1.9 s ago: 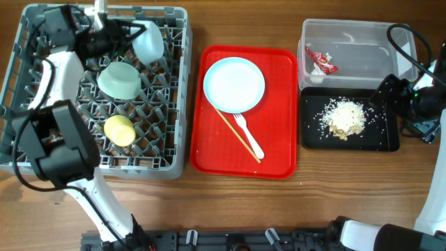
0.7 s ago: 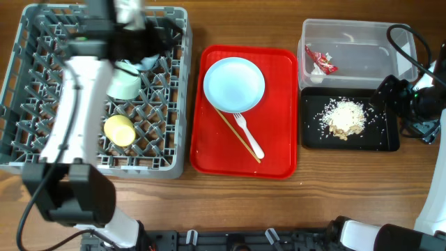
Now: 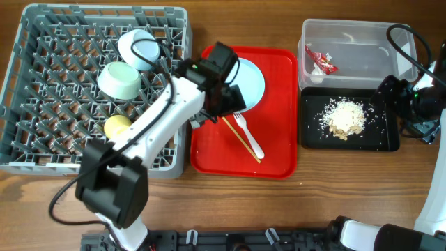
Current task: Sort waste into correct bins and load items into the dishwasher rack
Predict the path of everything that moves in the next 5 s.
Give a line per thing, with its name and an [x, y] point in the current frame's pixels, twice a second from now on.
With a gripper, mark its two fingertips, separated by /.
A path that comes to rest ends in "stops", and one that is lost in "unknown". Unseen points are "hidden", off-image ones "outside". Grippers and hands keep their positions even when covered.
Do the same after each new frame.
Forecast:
wooden chopstick: [234, 131] [234, 131] [231, 133] [229, 135] [226, 138] [218, 124] [210, 113] [166, 80] [171, 86] [177, 92] [177, 92]
robot's left gripper: [206, 120]/[238, 108] [212, 142]/[241, 135] [217, 142]/[239, 137] [217, 144]/[237, 139] [226, 142]/[229, 141] [222, 136]/[222, 136] [200, 105]/[200, 105] [163, 84]/[164, 84] [170, 84]/[188, 85] [234, 116]/[254, 113] [234, 121]/[253, 118]

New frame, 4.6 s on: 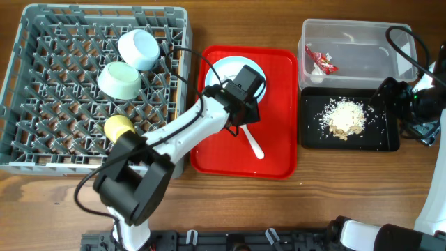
white plastic fork: [249, 135] [249, 135] [249, 135] [237, 146] [236, 146] [236, 146] [235, 146] [230, 141] [208, 122] [169, 105] [170, 116]
robot's left gripper: [234, 117]/[254, 114] [234, 123]/[253, 120] [228, 123]/[246, 121] [232, 123]/[239, 123] [227, 129]/[241, 127] [230, 130]/[239, 130] [231, 130]/[237, 130] [228, 129]/[234, 128] [206, 101]/[209, 101] [161, 82]/[164, 82] [152, 83]/[174, 83]

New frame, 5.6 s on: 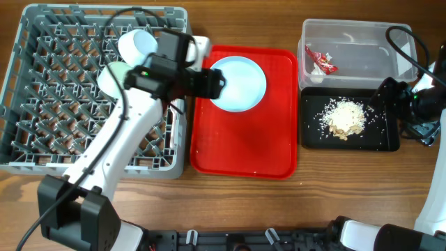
light blue plate: [236, 84] [236, 84] [236, 84] [236, 84] [228, 93] [227, 86] [207, 61] [185, 58] [176, 73] [173, 79] [172, 80]
robot's left gripper: [200, 78]/[226, 83] [238, 78]/[264, 90] [239, 100]/[261, 114] [247, 109]/[254, 114] [252, 112]/[252, 112] [252, 103]/[252, 103] [240, 72]/[240, 72] [200, 52]/[200, 52] [171, 52]/[194, 47] [136, 72]/[165, 61] [116, 109]/[149, 93]
robot's right gripper: [370, 105]/[406, 130] [370, 105]/[406, 130] [370, 105]/[405, 130] [370, 105]/[405, 130] [370, 105]/[405, 130] [370, 105]/[405, 130] [370, 105]/[405, 130] [370, 105]/[405, 130] [370, 105]/[405, 130] [355, 82]/[388, 103] [307, 73]/[342, 80]

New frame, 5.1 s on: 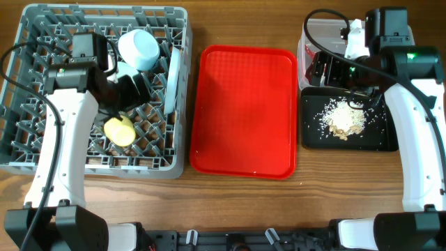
robot's left gripper: [116, 113]/[149, 98] [120, 123]/[155, 112] [121, 136]/[158, 134] [121, 136]/[158, 135] [121, 137]/[158, 135] [121, 137]/[158, 135] [121, 137]/[158, 135] [121, 137]/[158, 135] [121, 137]/[158, 135] [114, 140]/[153, 139] [117, 130]/[155, 134]
robot's right gripper: [307, 74]/[343, 81] [311, 90]/[347, 95] [323, 123]/[362, 127] [319, 122]/[357, 126] [323, 113]/[362, 113] [318, 122]/[356, 116] [317, 126]/[356, 119] [312, 130]/[349, 125] stops

